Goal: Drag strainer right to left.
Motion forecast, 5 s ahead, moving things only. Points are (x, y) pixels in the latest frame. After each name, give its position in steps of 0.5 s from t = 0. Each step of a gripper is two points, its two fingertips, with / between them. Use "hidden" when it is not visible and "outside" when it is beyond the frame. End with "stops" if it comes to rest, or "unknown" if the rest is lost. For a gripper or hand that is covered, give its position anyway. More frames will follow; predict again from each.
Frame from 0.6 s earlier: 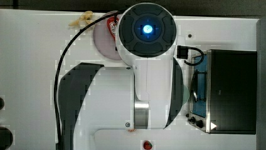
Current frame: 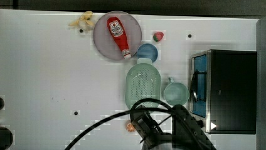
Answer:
green oval strainer: (143, 87) (143, 87) (143, 87) (143, 87) (143, 87) (136, 88) (124, 89) (107, 89) (97, 87) (85, 87) (70, 88)
gripper: (166, 145)/(144, 115) (155, 108)/(141, 87) (143, 107)/(136, 88) (139, 101)/(135, 84) (135, 103)/(133, 87) (129, 101)/(128, 85) (113, 102)/(112, 86) (97, 101)/(96, 85) (86, 99)/(86, 82) (76, 98)/(76, 81) (60, 98)/(60, 81)

